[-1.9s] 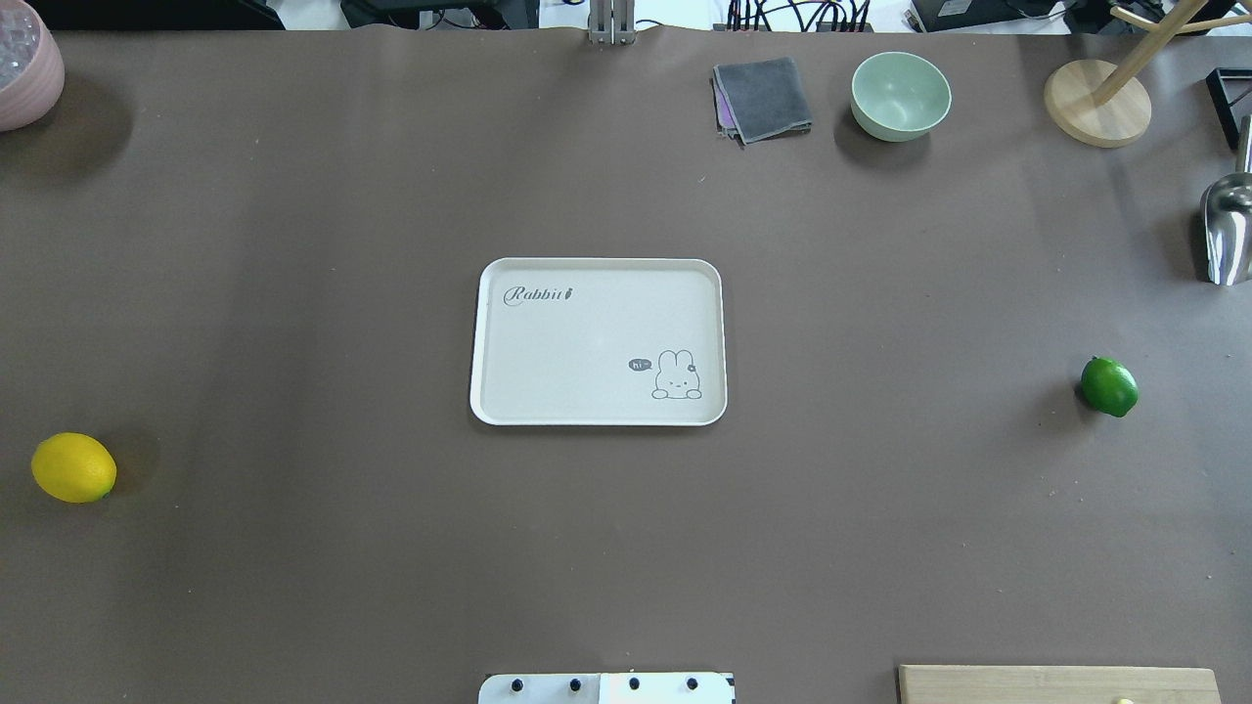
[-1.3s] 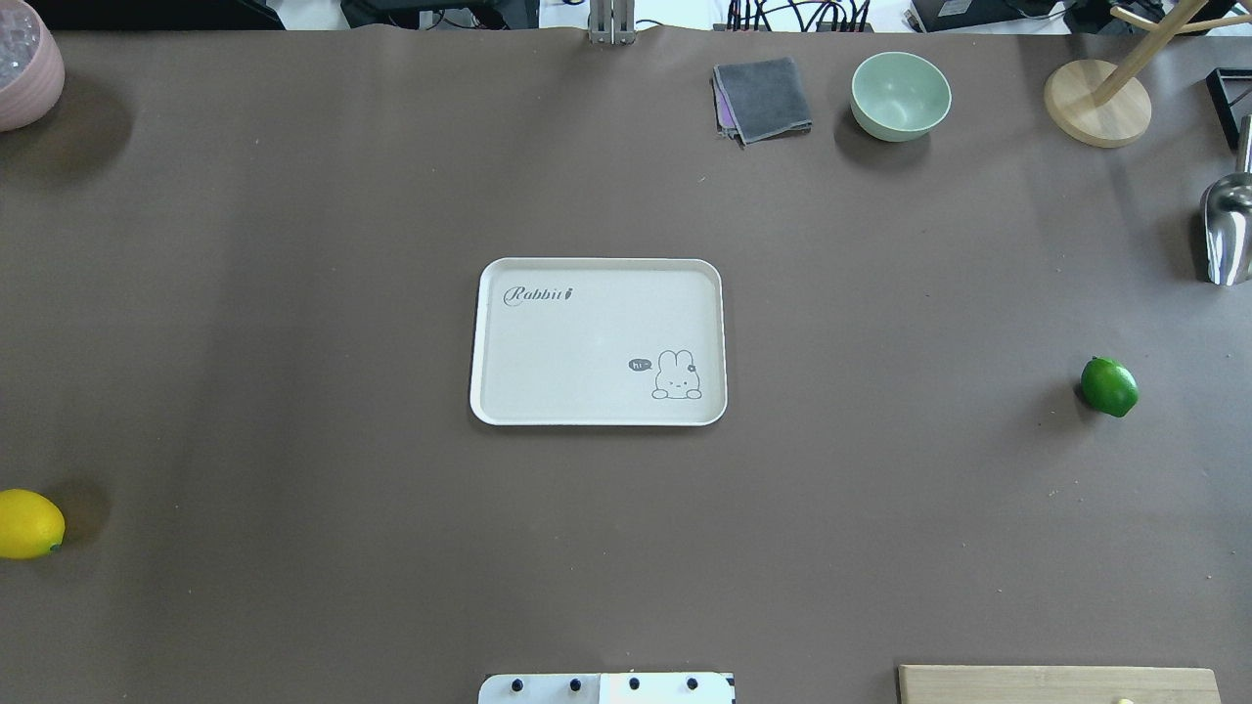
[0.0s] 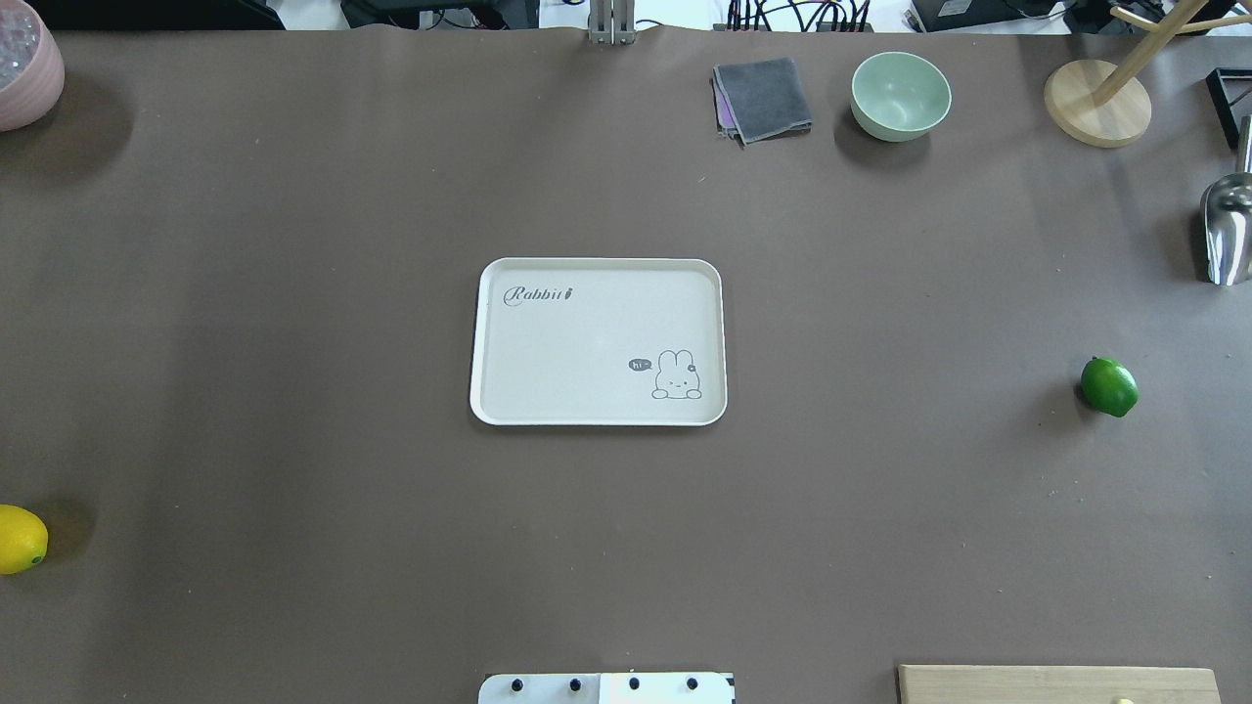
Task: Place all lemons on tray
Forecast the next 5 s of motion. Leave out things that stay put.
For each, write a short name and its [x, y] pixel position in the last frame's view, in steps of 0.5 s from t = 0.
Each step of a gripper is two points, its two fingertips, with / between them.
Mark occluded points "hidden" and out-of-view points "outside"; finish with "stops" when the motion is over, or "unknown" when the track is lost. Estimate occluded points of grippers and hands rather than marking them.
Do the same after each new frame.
robot's left gripper: outside outside outside outside outside/[10, 429] outside outside outside outside [2, 476]/outside [3, 490]/outside

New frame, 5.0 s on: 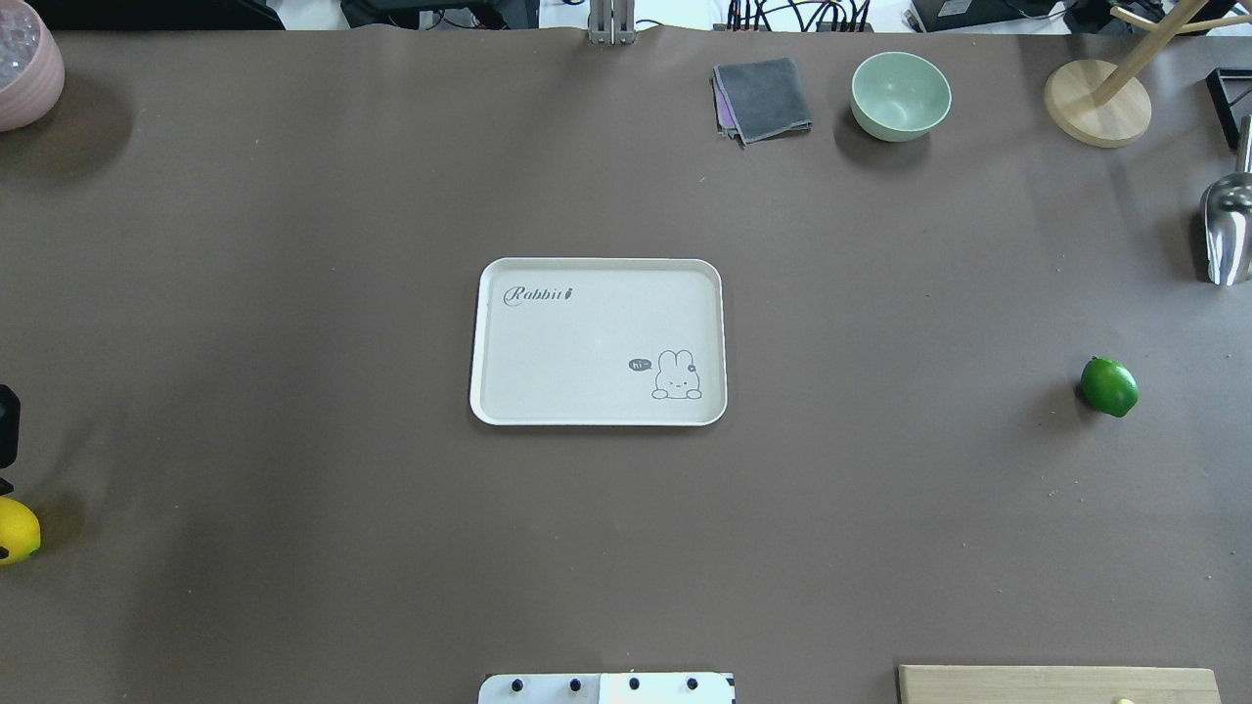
yellow lemon: [2, 530] [0, 533] [39, 525] [124, 448] [243, 367] [351, 314] [459, 307] [520, 311] stops
robot's left gripper: [3, 490]/outside [5, 500]/[0, 555] [42, 508]/[38, 556] [134, 422]/[146, 459] [239, 348]/[274, 369] [331, 298]/[380, 302] [439, 301]/[490, 291] [508, 307]/[557, 283] [500, 306]/[560, 273] [401, 234]/[460, 197] [221, 206]/[280, 185]

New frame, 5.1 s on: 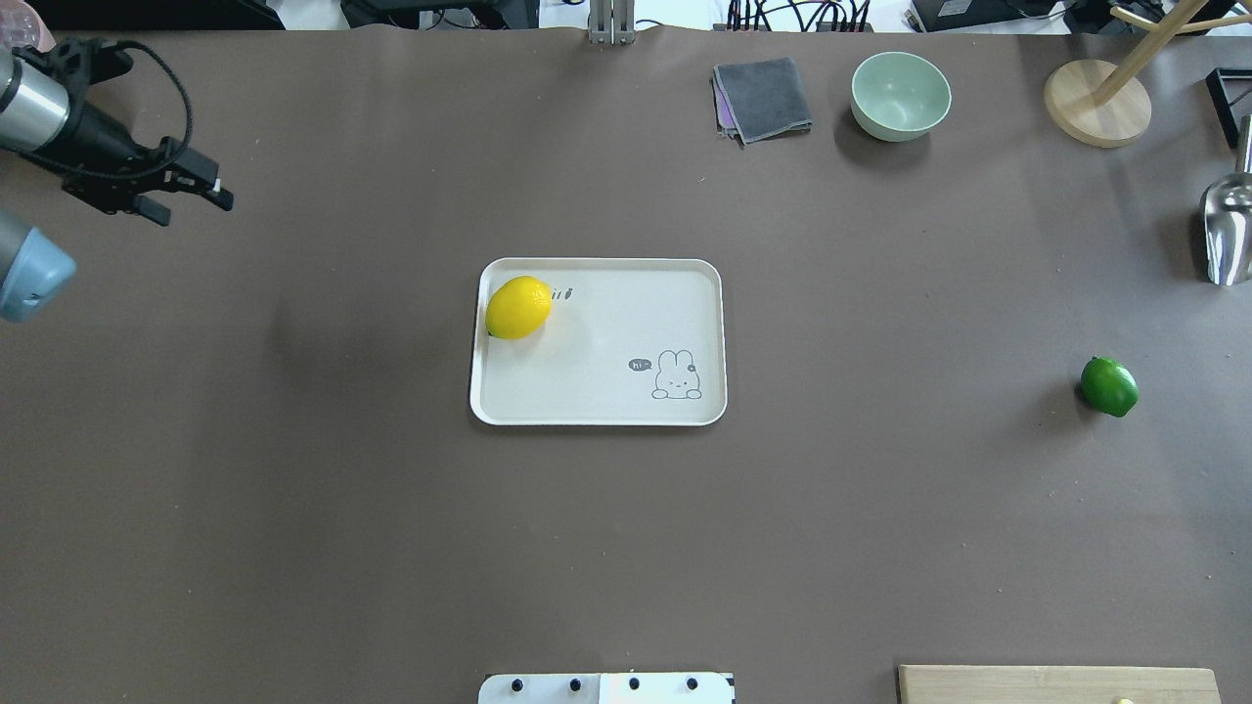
green lemon: [1109, 387] [1109, 387] [1109, 387] [1106, 387] [1103, 386] [1099, 385] [955, 340] [814, 302] [720, 294] [684, 298] [684, 299]
robot's left gripper: [176, 216]/[235, 202] [96, 233]/[152, 237] [89, 232]/[145, 239] stops
robot's right gripper: outside [1209, 344]/outside [1105, 351]/[1167, 336] [1072, 376]/[1132, 356] [1075, 403]/[1131, 381] [1062, 399]/[1098, 386] [951, 355]/[991, 346] [786, 307]/[827, 305] [684, 304]/[725, 307] [652, 303]/[709, 306] [659, 274]/[728, 280]

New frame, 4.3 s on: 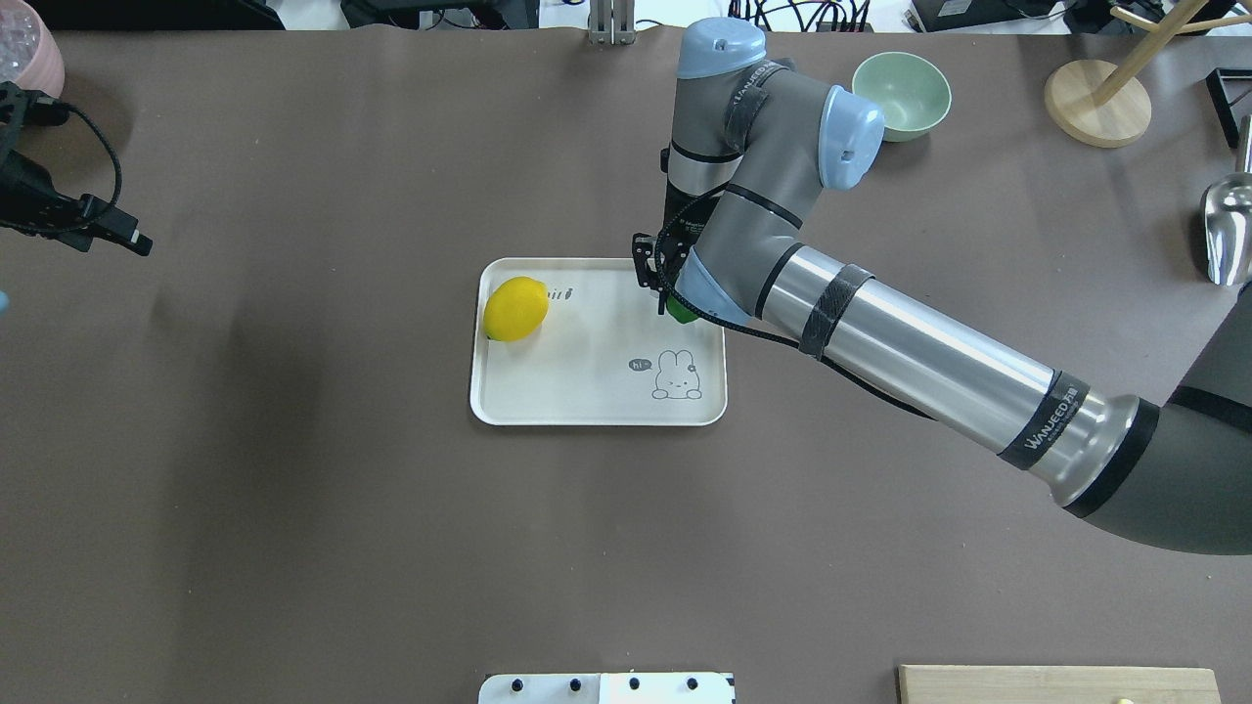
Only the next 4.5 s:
robot's left gripper: [90, 242]/[146, 248] [90, 242]/[147, 247] [58, 224]/[114, 224] outside/[23, 254] outside outside outside outside outside outside
robot's right gripper: [663, 305]/[707, 308] [646, 292]/[715, 297] [738, 246]/[803, 252] [934, 238]/[998, 237] [1147, 284]/[1211, 274] outside outside outside outside outside

